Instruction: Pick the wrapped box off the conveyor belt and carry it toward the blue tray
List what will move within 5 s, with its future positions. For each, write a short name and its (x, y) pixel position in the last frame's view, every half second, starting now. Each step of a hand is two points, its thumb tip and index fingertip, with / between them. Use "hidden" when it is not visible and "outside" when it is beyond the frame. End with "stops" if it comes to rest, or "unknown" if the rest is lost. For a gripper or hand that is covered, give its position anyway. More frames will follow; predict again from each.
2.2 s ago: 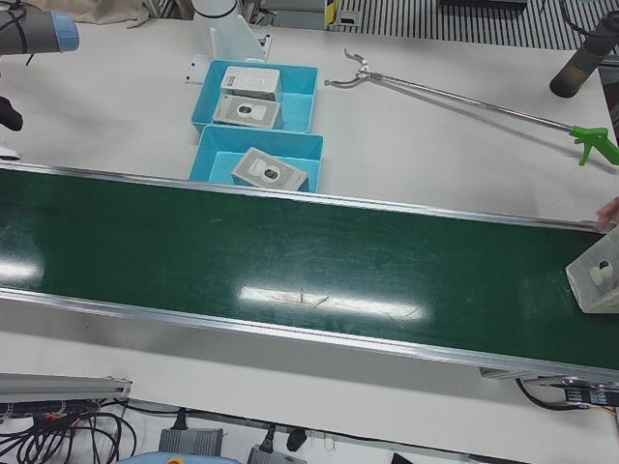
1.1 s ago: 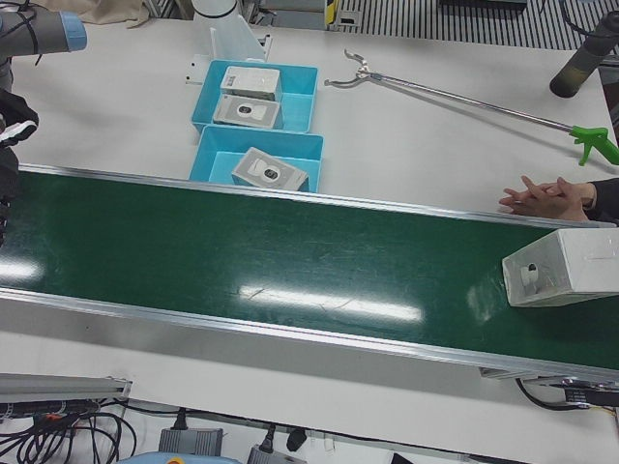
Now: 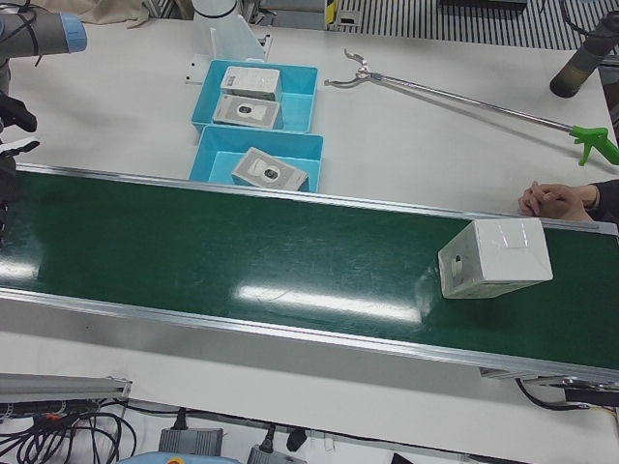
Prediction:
white plastic-wrapped box: (491, 259) (459, 255) (426, 251) (393, 247) (361, 243) (327, 239) (294, 236) (262, 232) (229, 228) (199, 225) (169, 222)
five-fingered robot hand: (39, 142)/(1, 242) (31, 140)/(1, 238) (23, 137)/(0, 234) (27, 138)/(0, 237) (34, 139)/(0, 241) (34, 139)/(0, 240) (34, 139)/(0, 239) (33, 140)/(0, 239) (33, 141)/(0, 238) (34, 146)/(0, 242) (35, 150)/(0, 246)
human hand on the right: (540, 187)/(523, 197) (540, 187)/(523, 197) (540, 187)/(523, 197) (540, 187)/(523, 197) (540, 187)/(523, 197) (540, 187)/(523, 197) (540, 187)/(523, 197) (540, 187)/(523, 197) (540, 187)/(523, 197) (542, 180)/(526, 191) (545, 174)/(529, 184)

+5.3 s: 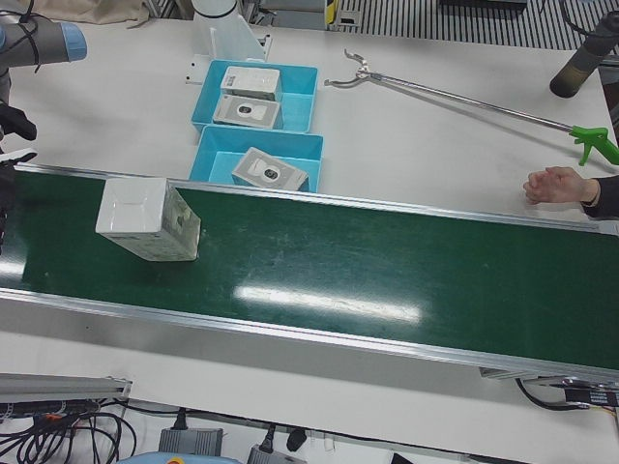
white plastic-wrapped box: (149, 219) (120, 216) (90, 213) (63, 210) (41, 206) (29, 198) (67, 163) (106, 128) (145, 98) (194, 98) (244, 98)
five-fingered robot hand: (36, 154)/(0, 249) (33, 156)/(0, 251) (31, 159)/(0, 253) (40, 159)/(5, 260) (38, 164)/(12, 256) (39, 163)/(27, 243) (73, 128)/(74, 199) (107, 93)/(120, 154) (143, 63)/(168, 116) (193, 64)/(220, 117) (244, 66)/(273, 119)
human hand on the right: (546, 169)/(531, 180) (545, 172)/(536, 183) (543, 175)/(542, 187) (542, 176)/(543, 188) (541, 178)/(547, 189) stops

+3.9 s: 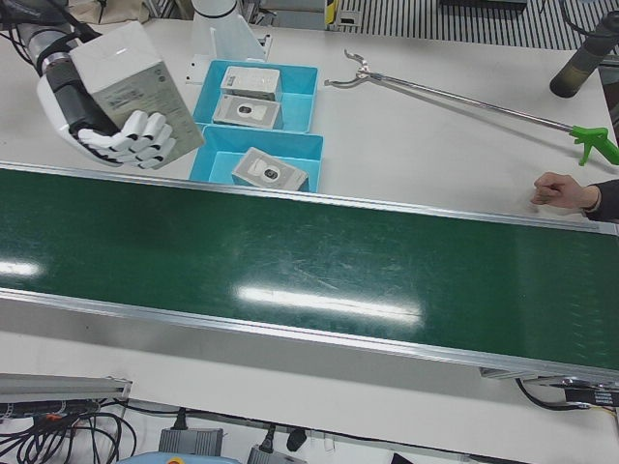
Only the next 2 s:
white plastic-wrapped box: (138, 98) (188, 98) (237, 98) (252, 96) (257, 94)
five-fingered robot hand: (135, 63)/(161, 116) (186, 64)/(213, 117) (237, 65)/(265, 119) (251, 52)/(285, 120) (255, 35)/(295, 120)

